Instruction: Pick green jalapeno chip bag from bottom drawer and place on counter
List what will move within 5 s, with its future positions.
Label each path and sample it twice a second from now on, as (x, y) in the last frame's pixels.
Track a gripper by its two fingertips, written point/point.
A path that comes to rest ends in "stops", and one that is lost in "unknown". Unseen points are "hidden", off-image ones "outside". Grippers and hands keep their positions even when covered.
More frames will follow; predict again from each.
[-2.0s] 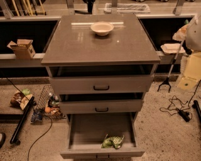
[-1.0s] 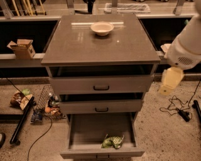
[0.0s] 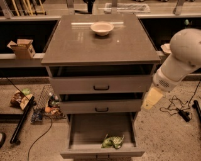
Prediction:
robot gripper with yellow fingers: (145, 109)/(143, 105) (131, 125)/(129, 121) (119, 138)/(118, 133) (118, 138)/(117, 134) (114, 140)/(113, 135) (110, 143)/(109, 138) (109, 144)/(108, 139) (109, 144)/(108, 139) (108, 144)/(107, 139) (109, 145)/(108, 140) (110, 145)/(109, 140)

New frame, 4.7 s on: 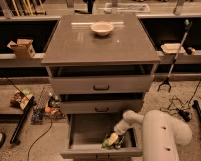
green jalapeno chip bag: (113, 142) (113, 142) (113, 142) (114, 142) (114, 142) (122, 141) (125, 140) (126, 137) (128, 135) (129, 133) (126, 127)
robot gripper with yellow fingers: (109, 145)/(108, 140) (111, 146)/(110, 140) (113, 146)/(111, 140) (114, 144)/(113, 140) (115, 142)/(115, 140) (124, 142)/(124, 138) (128, 141)/(127, 137) (130, 139)/(129, 135) (134, 139)/(134, 133) (137, 139)/(136, 130) (135, 132)/(134, 124)

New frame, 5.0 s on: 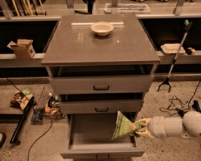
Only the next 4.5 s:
green jalapeno chip bag: (126, 127) (118, 106) (115, 93) (114, 81) (113, 58) (112, 40) (113, 34) (113, 30) (116, 29) (118, 29)
robot gripper with yellow fingers: (135, 132)/(134, 124) (129, 110)/(128, 101) (125, 95)/(124, 86) (123, 83)/(123, 73) (121, 61)/(122, 52) (119, 43)/(122, 36) (118, 37)/(121, 31) (118, 32)/(120, 28) (119, 32)/(122, 28) (121, 33)/(123, 29)

